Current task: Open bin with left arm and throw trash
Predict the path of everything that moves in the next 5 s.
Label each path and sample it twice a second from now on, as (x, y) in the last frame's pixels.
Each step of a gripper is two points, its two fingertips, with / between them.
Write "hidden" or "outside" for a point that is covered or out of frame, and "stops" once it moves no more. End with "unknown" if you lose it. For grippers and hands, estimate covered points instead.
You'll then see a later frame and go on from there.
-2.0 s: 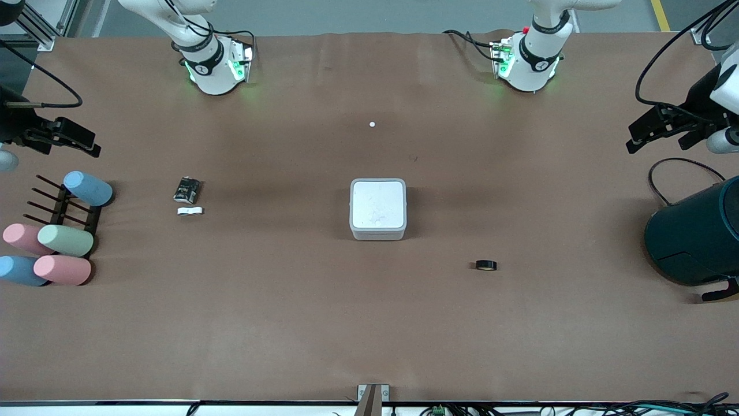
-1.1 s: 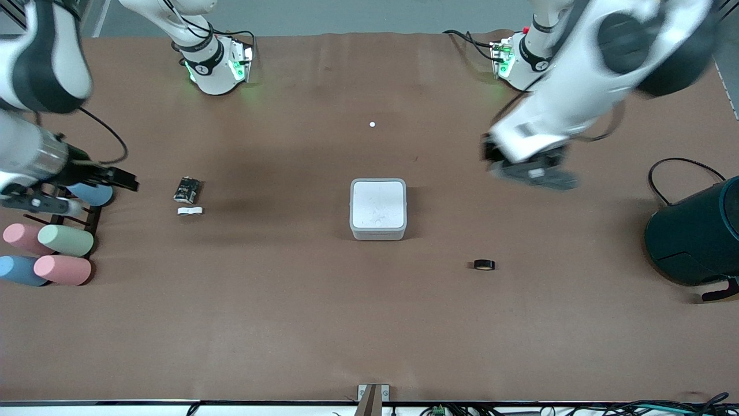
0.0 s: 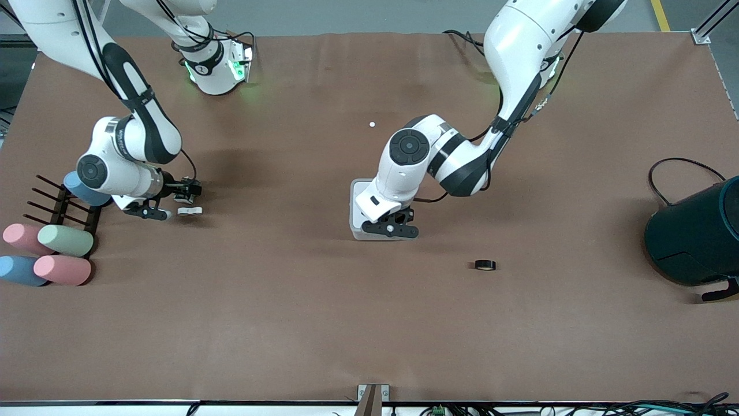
crumpled black packet: (187, 190) (187, 190) (186, 195) (253, 202) (339, 212) (364, 208) (371, 205) (370, 208) stops
robot's left gripper: (383, 226)/(383, 226) (430, 239)/(431, 239) (470, 259)/(493, 262) (467, 263)/(499, 267) (470, 263)/(500, 267) (475, 263)/(492, 265) (458, 255)/(475, 257) (411, 226)/(428, 226) (404, 219)/(422, 219) (386, 205)/(403, 204) (383, 207)/(408, 204)
robot's right gripper: (172, 187)/(198, 191) (184, 186)/(196, 188) (186, 194)/(196, 196) (257, 199)/(269, 202) (343, 216)/(354, 219) (357, 212)/(368, 214) (361, 207)/(373, 209) (353, 205)/(382, 209) (334, 209)/(363, 216) (270, 213)/(297, 224) (182, 211)/(209, 218)

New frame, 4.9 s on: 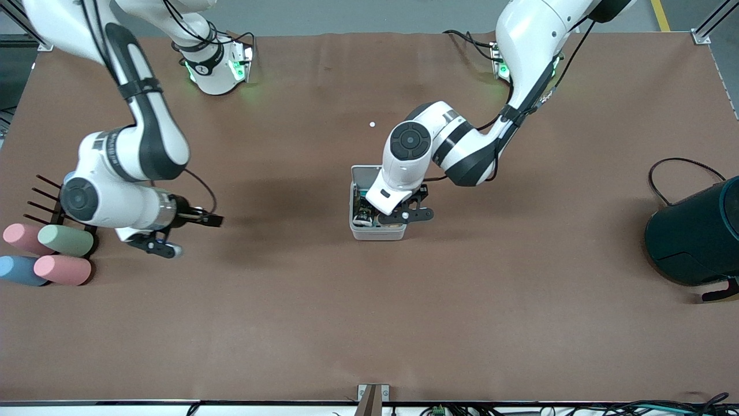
small white wrapper: (189, 210) (189, 210) (189, 210) (189, 210) (189, 210) (189, 210) (208, 217) (288, 221) (349, 226) (371, 209) (376, 212)
robot's left gripper: (385, 206)/(405, 204) (400, 223)/(433, 218) (466, 236)/(503, 227) (567, 206)/(611, 203) (656, 162)/(709, 165) (655, 162)/(709, 164) (661, 164)/(713, 161) stops
robot's right gripper: (193, 212)/(220, 220) (162, 209)/(191, 214) (173, 194)/(194, 211) (178, 199)/(193, 221) (183, 196)/(197, 217) (191, 205)/(195, 212) (209, 216)/(213, 221) (299, 214)/(303, 220) (357, 220)/(361, 225) (380, 203)/(382, 205) (377, 200)/(384, 207)

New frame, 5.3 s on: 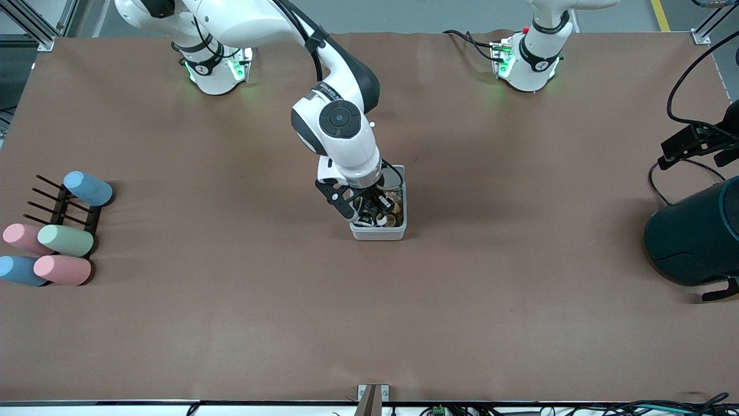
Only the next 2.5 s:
robot's right gripper: (371, 198)/(385, 211) (329, 207)/(341, 224) (206, 185)/(221, 203) (85, 123)/(118, 127) (46, 115)/(93, 110) (30, 132)/(80, 129)

